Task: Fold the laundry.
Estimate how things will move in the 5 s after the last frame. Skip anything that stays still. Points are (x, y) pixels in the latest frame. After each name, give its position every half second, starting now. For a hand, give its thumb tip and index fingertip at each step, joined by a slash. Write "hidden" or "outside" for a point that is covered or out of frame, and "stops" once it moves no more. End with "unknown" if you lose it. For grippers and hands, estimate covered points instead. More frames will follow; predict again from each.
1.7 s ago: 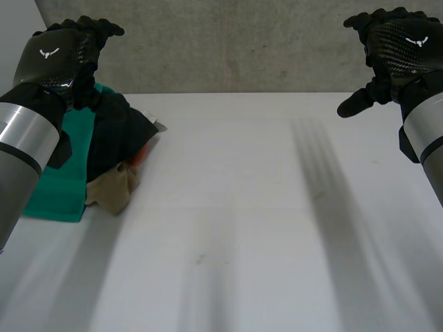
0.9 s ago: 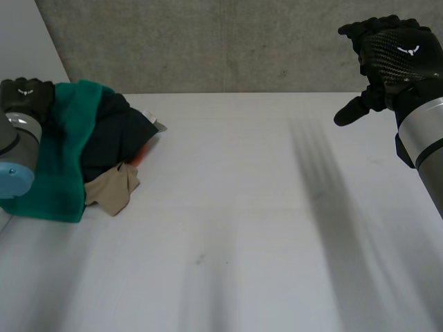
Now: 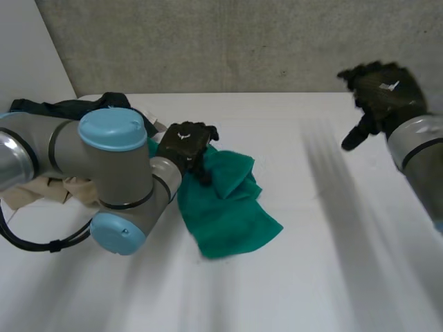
green towel: (211, 196) (211, 196) (222, 193) (239, 188) (256, 183) (256, 183) (256, 182) (277, 151) (282, 158) (265, 161) (266, 160)
left robot hand: (208, 183)/(217, 138) (171, 164)/(190, 120) (165, 162)/(188, 117) (180, 172)/(201, 124) (195, 181)/(215, 131) (171, 193)/(185, 155) (168, 188)/(177, 167) (158, 139)/(164, 126) (170, 127)/(177, 115) (195, 96)/(203, 82) (189, 82)/(197, 68)
right robot hand: (344, 147)/(338, 75) (275, 203)/(269, 140) (264, 210)/(255, 153) (291, 186)/(278, 133) (318, 163)/(301, 113) (324, 206)/(304, 150) (323, 203)/(310, 168) (371, 131)/(362, 109) (388, 140)/(371, 97) (356, 182)/(341, 144) (351, 181)/(338, 162)

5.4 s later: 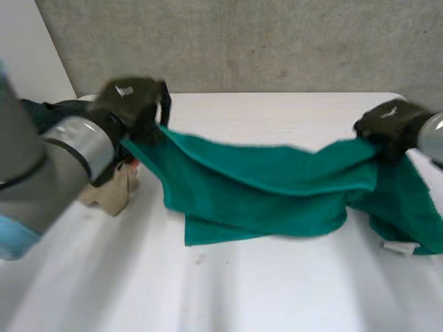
green towel: (294, 190) (294, 199) (286, 126) (277, 52) (256, 114) (277, 145) (272, 142) (263, 135) (268, 146) (291, 207) (297, 194)
left robot hand: (158, 138)/(164, 127) (189, 161)/(195, 149) outside outside (145, 119)/(151, 107) (150, 143)/(156, 129) (157, 107)/(163, 92) (162, 88)/(168, 72) (160, 118)/(168, 101) (156, 190)/(176, 163) (183, 161)/(201, 127)
right robot hand: (384, 159)/(361, 140) (363, 182)/(350, 129) outside outside (354, 130)/(345, 118) (360, 194)/(354, 163) (372, 202)/(361, 174) (378, 179)/(370, 160) (412, 155)/(404, 142) (439, 188)/(425, 172) (414, 174)/(399, 143)

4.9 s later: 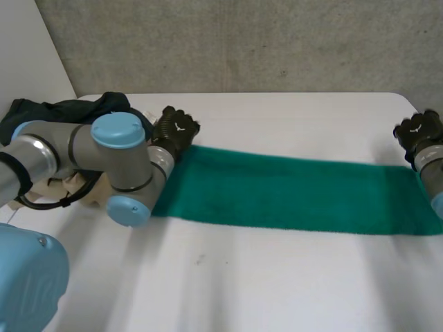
green towel: (298, 194) (295, 196) (299, 195) (299, 195) (271, 201) (262, 202) (251, 203) (251, 203) (251, 203) (304, 173) (370, 135)
left robot hand: (181, 156)/(199, 127) (187, 181)/(212, 128) (179, 181)/(205, 119) (173, 176)/(198, 111) (191, 183)/(219, 118) (193, 182)/(221, 116) (210, 164)/(230, 92) (226, 236)/(235, 181) (256, 186)/(304, 119) (266, 173)/(324, 99) (270, 169)/(330, 91)
right robot hand: (411, 162)/(396, 133) (428, 222)/(411, 186) (382, 196)/(360, 164) (327, 167)/(300, 136) (334, 232)/(314, 178) (292, 176)/(271, 147) (273, 192)/(259, 129) (276, 228)/(260, 177) (283, 245)/(268, 187) (334, 200)/(326, 159) (396, 140)/(397, 121)

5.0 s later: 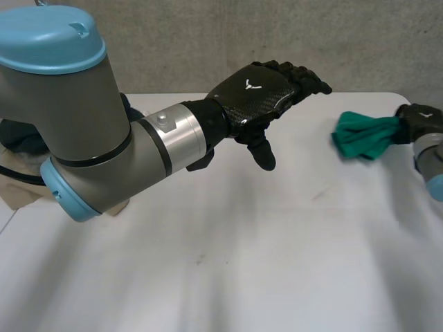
green towel: (370, 135) (408, 138) stops
black shorts: (83, 133) (83, 133) (90, 127) (125, 101) (188, 129) (253, 195) (253, 191) (262, 186) (285, 188) (303, 190) (305, 190)
left robot hand: (270, 169)/(330, 91) (261, 155)/(314, 76) (206, 103)/(229, 29) (175, 71)/(189, 33) (202, 99)/(219, 65) (229, 177)/(253, 131) (176, 163)/(190, 138) (192, 125)/(204, 98) (198, 128)/(213, 83) (204, 133)/(220, 78) (209, 149)/(222, 112)
right robot hand: (396, 140)/(397, 121) (430, 151)/(432, 126) (396, 153)/(385, 96) (374, 191)/(354, 130) (365, 208)/(343, 145) (351, 216)/(330, 151) (320, 235)/(292, 171) (321, 214)/(296, 154) (328, 179)/(304, 122) (333, 151)/(311, 101) (333, 150)/(314, 116)

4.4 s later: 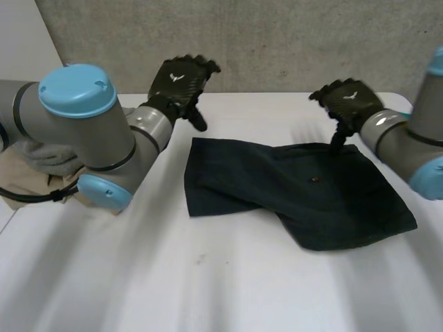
black shorts: (303, 190) (304, 190) (305, 191) (294, 173) (220, 151) (194, 142) (201, 142) (232, 83) (263, 24) (253, 138) (257, 193)
left robot hand: (204, 129)/(220, 71) (208, 145)/(222, 105) (213, 162)/(223, 140) (201, 119)/(208, 105) (191, 135)/(199, 120) (187, 135)/(197, 117) (187, 123)/(198, 102) outside outside (183, 234)/(194, 213) (192, 201)/(203, 181)
right robot hand: (333, 151)/(310, 98) (333, 150)/(314, 113) (332, 149)/(317, 128) (335, 121)/(327, 107) (321, 162)/(305, 122) (311, 163)/(296, 124) (303, 136)/(294, 116) outside outside (336, 207)/(322, 188) (334, 196)/(322, 179)

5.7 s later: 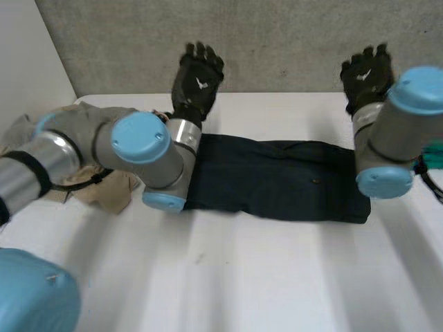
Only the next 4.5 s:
black shorts: (271, 178) (271, 178) (291, 180) (276, 194) (264, 196) (262, 195) (257, 195) (255, 189) (311, 101) (388, 99)
left robot hand: (206, 107)/(222, 64) (208, 169)/(235, 100) (202, 172)/(230, 104) (182, 141)/(200, 66) (224, 163)/(244, 97) (260, 176)/(294, 112) (267, 153)/(314, 77) (262, 157)/(319, 93) (266, 139)/(324, 56) (269, 139)/(322, 51)
right robot hand: (350, 111)/(343, 66) (348, 226)/(332, 174) (391, 187)/(381, 165) (298, 170)/(265, 133) (287, 186)/(262, 132) (303, 207)/(288, 147) (291, 236)/(272, 172) (282, 217)/(272, 182) (336, 111)/(327, 84) (422, 113)/(409, 75)

